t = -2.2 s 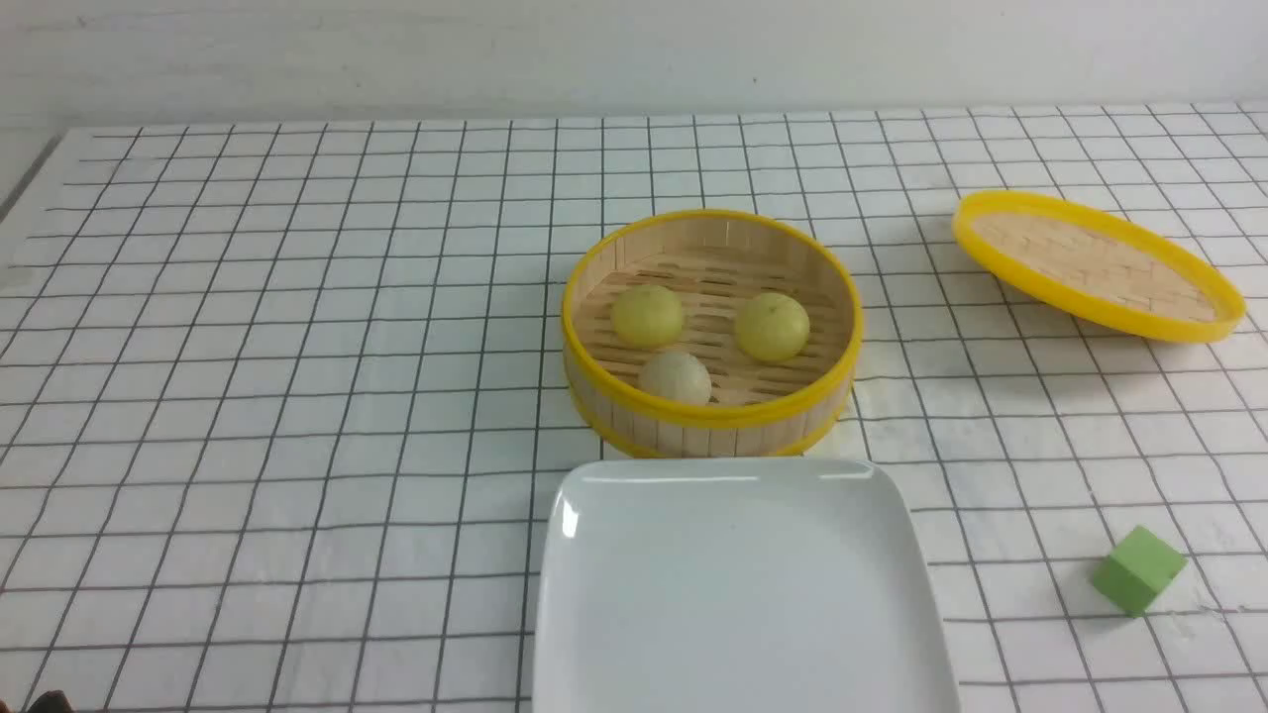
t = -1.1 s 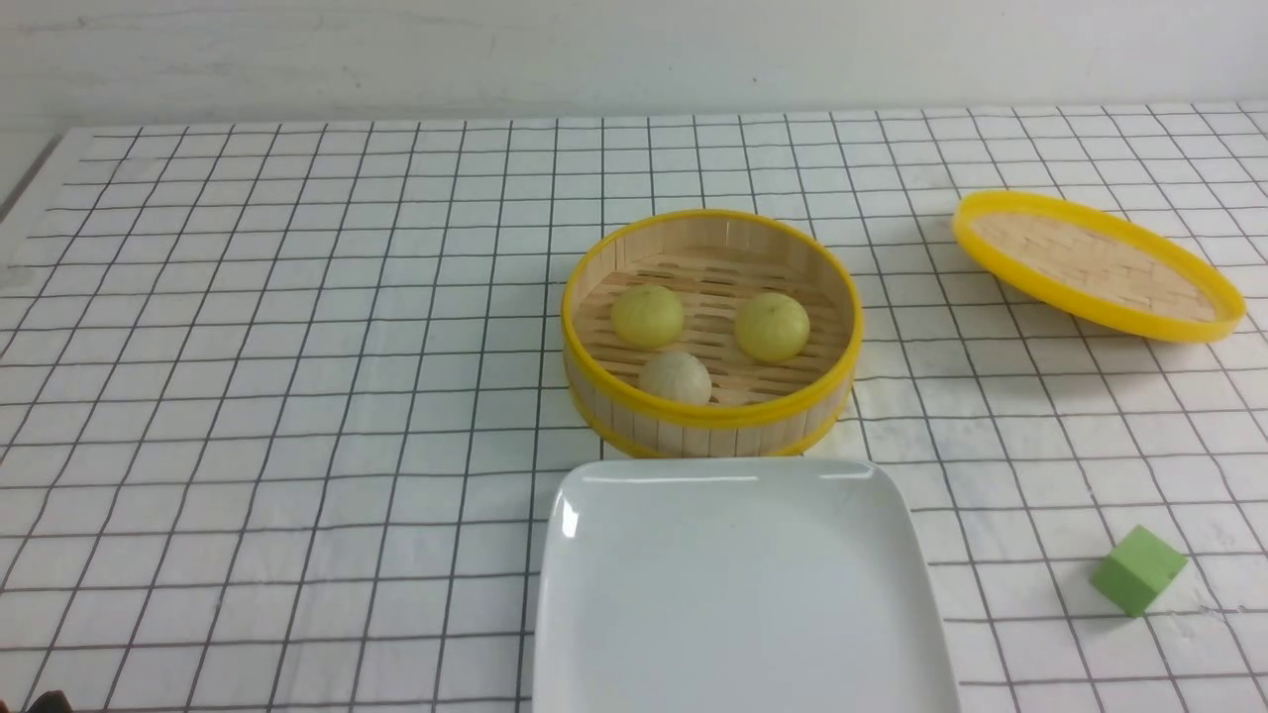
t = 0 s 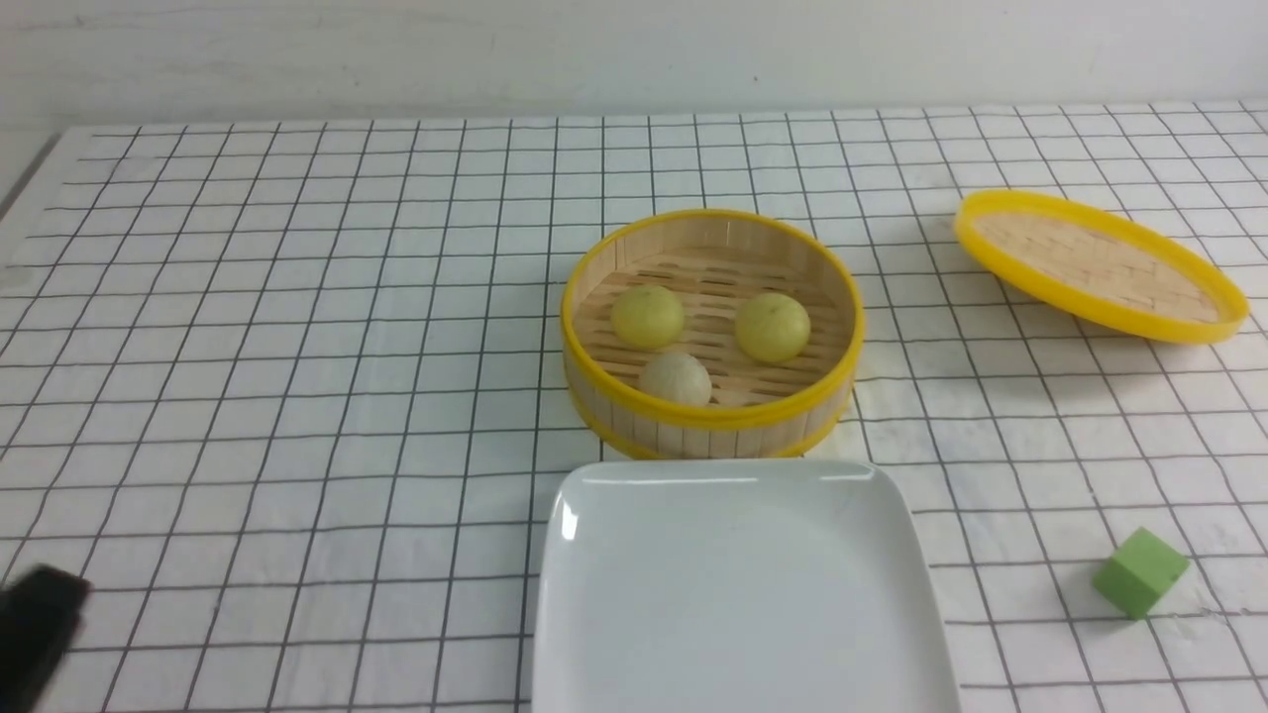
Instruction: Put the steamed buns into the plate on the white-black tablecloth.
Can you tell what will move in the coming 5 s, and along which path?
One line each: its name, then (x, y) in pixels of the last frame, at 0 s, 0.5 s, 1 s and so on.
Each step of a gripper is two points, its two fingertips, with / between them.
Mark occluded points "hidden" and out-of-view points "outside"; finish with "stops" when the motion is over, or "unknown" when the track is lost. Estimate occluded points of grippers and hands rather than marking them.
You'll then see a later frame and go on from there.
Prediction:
yellow steamed bun: (773, 327) (773, 327) (773, 327) (779, 324) (792, 360) (817, 453) (841, 546) (846, 564) stops
white steamed bun: (676, 384) (676, 384) (676, 384) (676, 384) (676, 384) (676, 384) (676, 384) (676, 384) (676, 384) (676, 384) (606, 280)
robot's left gripper: (63, 625)/(69, 593) outside (208, 683)/(209, 683) (199, 690)/(206, 688) (194, 695)/(205, 691) (193, 684)/(214, 677) (240, 619)/(287, 596) (447, 463)/(451, 462) (664, 317)/(723, 318) (665, 361)/(696, 367) (636, 147)/(640, 148)
robot's right gripper: outside outside (906, 394)/(913, 394) (770, 308)/(821, 299) (840, 228)/(844, 227) (831, 549)/(854, 545) (943, 423)/(1009, 407) outside outside outside outside

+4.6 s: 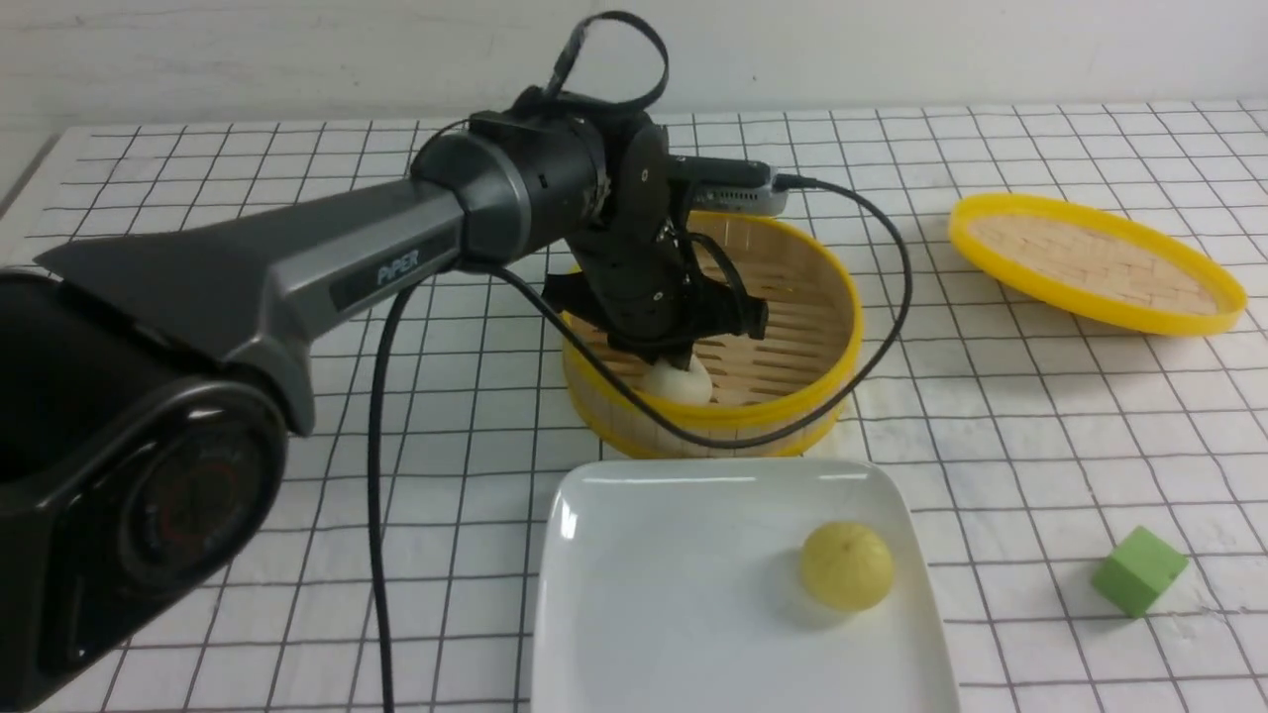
white steamed bun: (676, 384) (588, 254) (625, 379) (693, 568) (653, 538) (660, 545) (663, 545) (666, 545) hidden (666, 545) (666, 545)
yellow steamed bun: hidden (648, 317) hidden hidden (648, 317) (648, 317) (644, 494) (640, 671) (654, 678) stops
robot's left gripper: (675, 360)/(686, 362) (592, 152)/(597, 153) (654, 488)/(660, 489) (663, 461)/(724, 477) (624, 272)/(693, 273) (640, 322)/(657, 323) (621, 75)/(625, 75) (629, 627)/(651, 635) (622, 617)/(709, 647) (644, 629)/(654, 633) (644, 627)/(644, 627)

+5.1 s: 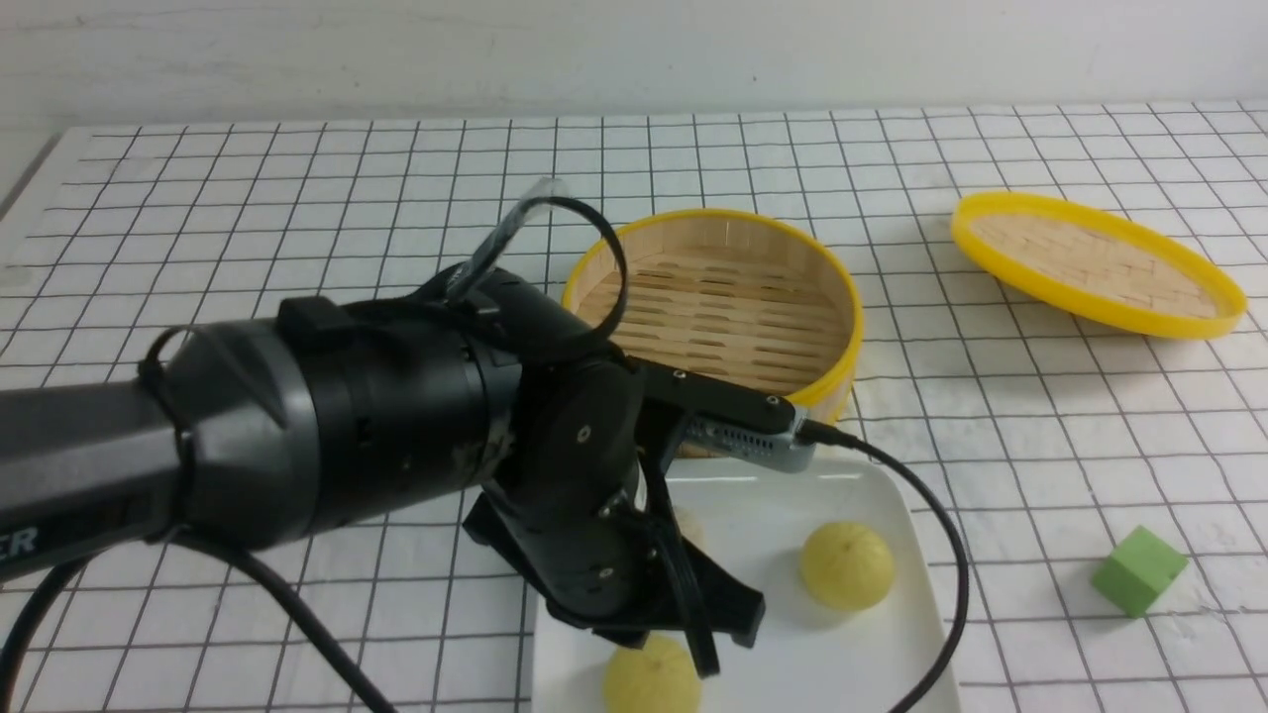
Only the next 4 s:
robot's left gripper: (641, 624)/(641, 624) (633, 603)/(634, 603) (572, 460)/(573, 460) (296, 520)/(297, 520) (430, 598)/(432, 600) (355, 591)/(361, 594) (60, 703)/(69, 702) outside outside

